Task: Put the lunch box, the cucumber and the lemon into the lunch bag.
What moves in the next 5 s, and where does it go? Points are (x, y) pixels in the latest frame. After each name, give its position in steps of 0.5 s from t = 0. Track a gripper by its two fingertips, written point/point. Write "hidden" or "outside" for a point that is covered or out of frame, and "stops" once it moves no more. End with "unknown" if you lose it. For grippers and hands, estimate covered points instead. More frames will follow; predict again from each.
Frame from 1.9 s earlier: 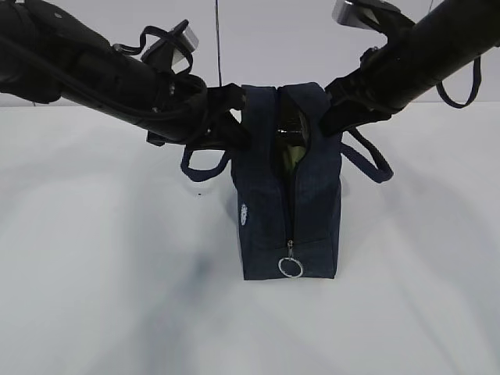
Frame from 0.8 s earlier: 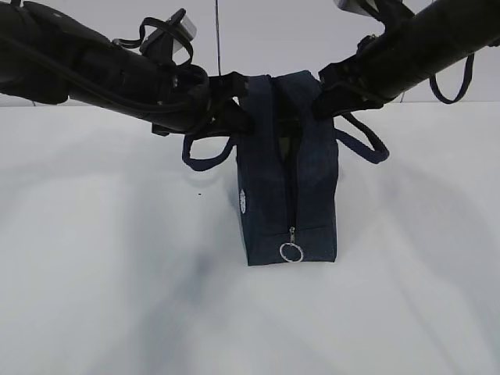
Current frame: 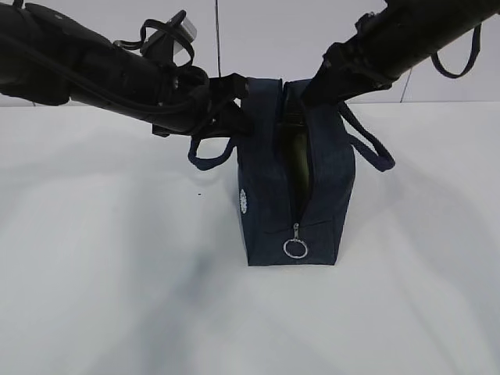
robot's right gripper: (303, 105)/(321, 102) (320, 108)/(336, 102) (327, 116)/(341, 110) (389, 47)/(405, 35) (434, 124)/(452, 106) (399, 227)/(418, 210) (350, 264)/(364, 239) (327, 286)/(342, 270) (317, 296)/(323, 268) (305, 281)/(310, 255) (298, 268)/(305, 244)

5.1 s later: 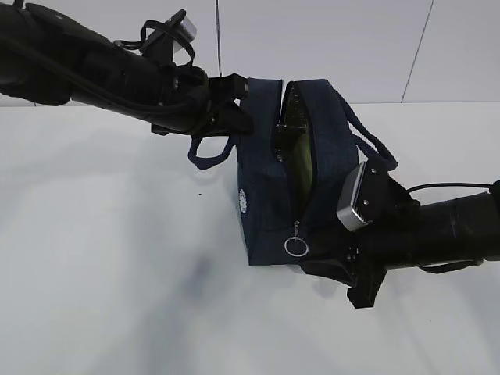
robot's right gripper: (298, 268)/(305, 245) (289, 270)/(296, 247) (283, 268)/(290, 246) (282, 277)/(288, 255) (278, 271)/(284, 250) (281, 272)/(288, 251) (278, 253)/(286, 234) (271, 261)/(279, 242) (270, 255)/(278, 237) (271, 253)/(278, 234) (272, 244)/(276, 234)

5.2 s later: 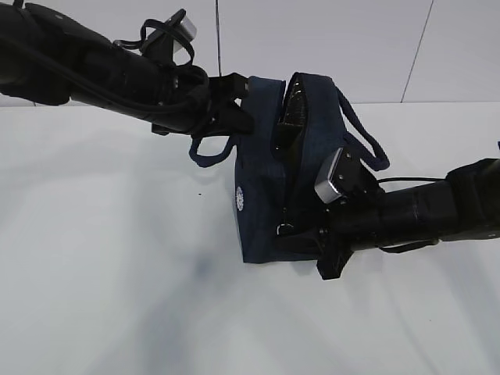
robot's right gripper: (273, 244)/(277, 234) (275, 245)/(280, 235) (276, 244)/(279, 236) (277, 243)/(279, 238) (281, 241)/(281, 241) (281, 241)/(281, 241) (281, 241)/(281, 241) (282, 242)/(282, 241) (283, 256)/(284, 256) (292, 247)/(292, 247) (300, 247)/(300, 247)

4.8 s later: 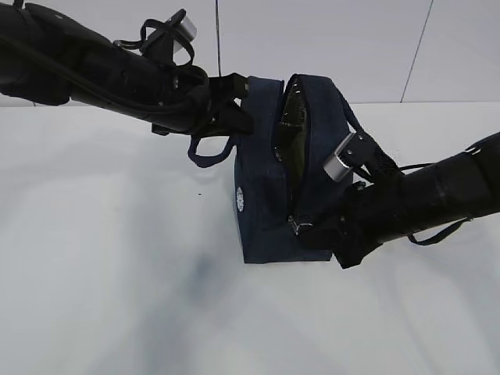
robot's left gripper: (257, 128)/(258, 128) (257, 128)/(258, 128) (257, 128)/(258, 128) (257, 128)/(258, 128) (258, 128)/(258, 128) (258, 128)/(258, 128) (258, 128)/(258, 128) (258, 127)/(258, 127) (259, 125)/(260, 124) (261, 122)/(261, 122) (259, 122)/(266, 118)
robot's right gripper: (296, 245)/(296, 244) (302, 242)/(302, 242) (305, 237)/(305, 237) (305, 230)/(306, 230) (303, 224)/(304, 223) (296, 202)/(296, 201) (297, 193)/(297, 192) (296, 170)/(296, 170) (294, 152)/(295, 152) (301, 131)/(301, 131) (301, 132)/(301, 131)

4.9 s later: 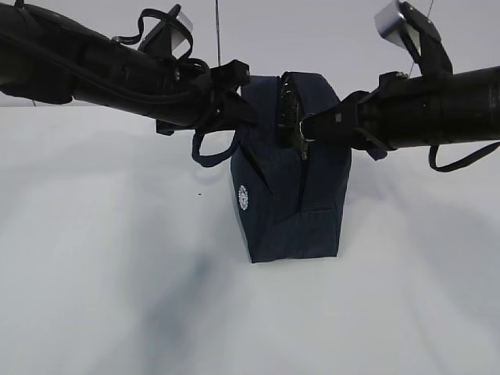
robot's left gripper: (261, 120)/(263, 119) (255, 131)/(283, 118) (227, 102)/(254, 89) (238, 156)/(265, 147) (256, 161)/(289, 156) (267, 179)/(293, 171) (279, 175)/(280, 175) stops
robot's right gripper: (301, 130)/(301, 130) (302, 134)/(302, 134) (302, 137)/(302, 137) (303, 137)/(303, 137) (302, 134)/(303, 134) (302, 134)/(303, 134) (302, 134)/(302, 134) (303, 119)/(304, 119) (295, 115)/(296, 115) (289, 98)/(289, 98) (290, 99)/(291, 99)

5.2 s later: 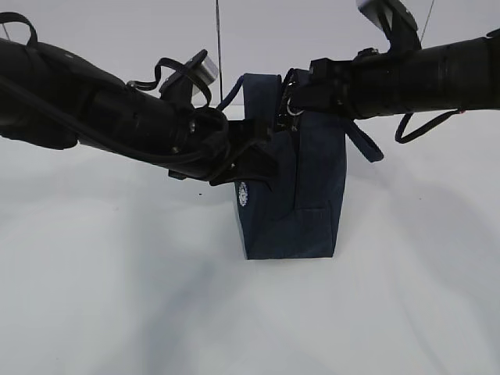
robot's left gripper: (282, 178)/(282, 177) (282, 180)/(283, 180) (282, 181)/(282, 181) (280, 184)/(280, 184) (280, 182)/(280, 182) (265, 186)/(293, 183) (273, 181)/(279, 180) (272, 175)/(273, 174) (265, 176)/(281, 175) (254, 208)/(273, 212) (268, 230)/(287, 244)
robot's right gripper: (292, 99)/(292, 99) (293, 107)/(294, 108) (292, 109)/(292, 109) (284, 113)/(285, 114) (280, 106)/(281, 106) (284, 124)/(284, 124) (282, 116)/(282, 116) (283, 106)/(283, 106) stops

